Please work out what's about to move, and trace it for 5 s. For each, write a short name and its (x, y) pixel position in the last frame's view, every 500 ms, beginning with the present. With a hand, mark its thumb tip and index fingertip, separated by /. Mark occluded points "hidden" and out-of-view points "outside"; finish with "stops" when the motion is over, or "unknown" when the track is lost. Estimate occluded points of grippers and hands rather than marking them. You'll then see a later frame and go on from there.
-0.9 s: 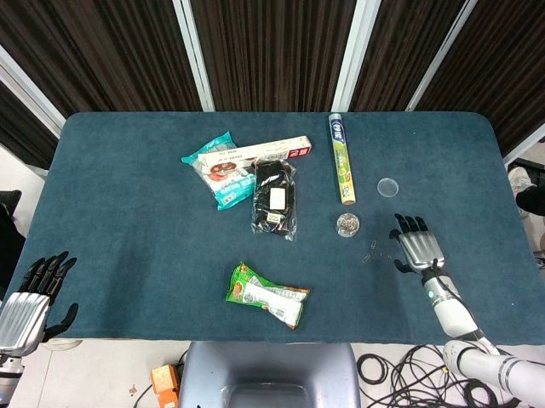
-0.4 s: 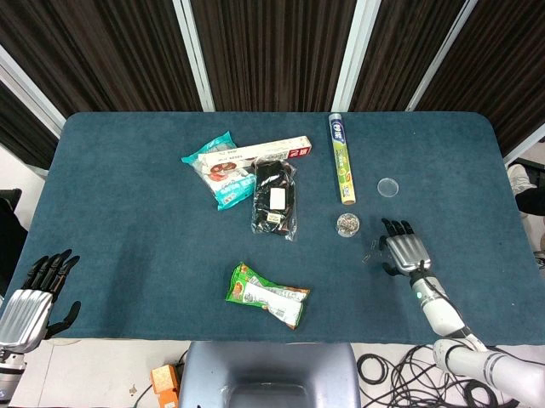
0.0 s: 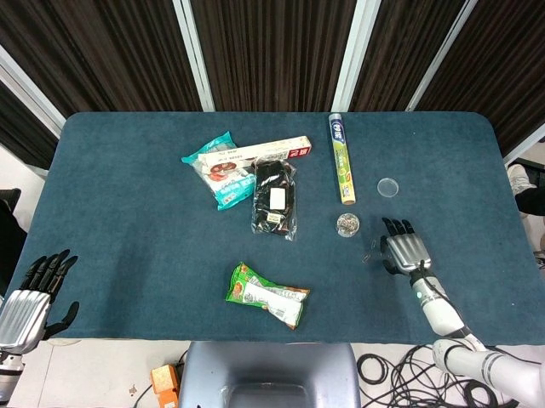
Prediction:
right robot hand: (384, 261)/(382, 251) (384, 258)/(383, 252) (384, 257)/(384, 250) (368, 226)/(370, 221) (353, 224)/(354, 216) (352, 233)/(350, 222) (367, 258)/(361, 244) (372, 262)/(363, 248) (370, 260)/(361, 249) (368, 259)/(361, 251) (365, 257)/(361, 246)

